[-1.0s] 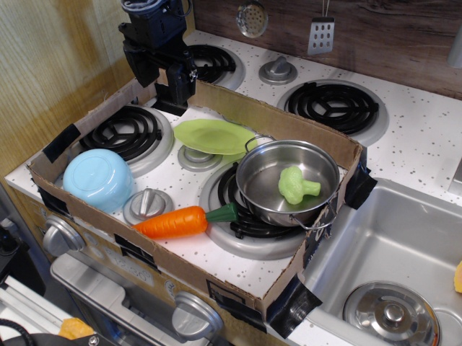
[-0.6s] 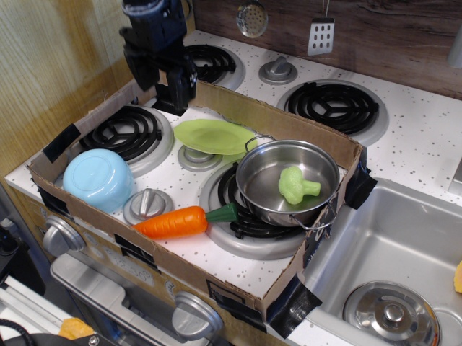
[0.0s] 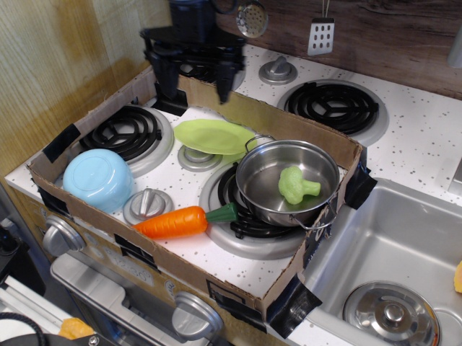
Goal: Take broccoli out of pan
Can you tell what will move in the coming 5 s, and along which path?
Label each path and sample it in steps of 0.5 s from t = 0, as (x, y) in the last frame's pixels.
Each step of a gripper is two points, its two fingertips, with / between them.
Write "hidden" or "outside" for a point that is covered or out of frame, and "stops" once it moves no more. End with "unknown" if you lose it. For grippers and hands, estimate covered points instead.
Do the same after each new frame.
green toy broccoli: (297, 185) (297, 185) (297, 185) (297, 185) (297, 185) (296, 186) (295, 192) (274, 146) (208, 105) (173, 110) (138, 116)
black robot gripper: (170, 97)/(223, 102) (202, 126)/(261, 117) (238, 141)/(297, 132) (253, 164)/(309, 153) (263, 183)/(318, 170) (269, 195)/(314, 183) (274, 200)/(310, 190) (251, 155)/(288, 145) (186, 115)/(222, 104) (152, 118)/(188, 111) (118, 122)/(154, 118)

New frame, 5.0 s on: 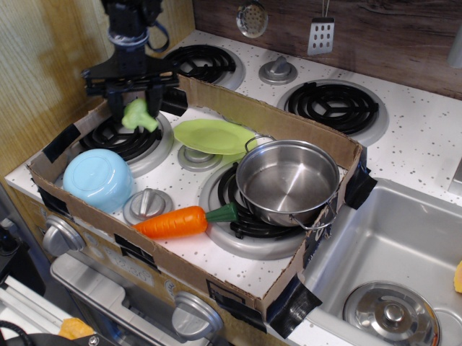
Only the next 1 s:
green toy broccoli: (138, 116) (125, 121) (118, 123)
black robot gripper: (118, 122)/(154, 118) (103, 111)/(150, 108) (110, 80)/(163, 79)

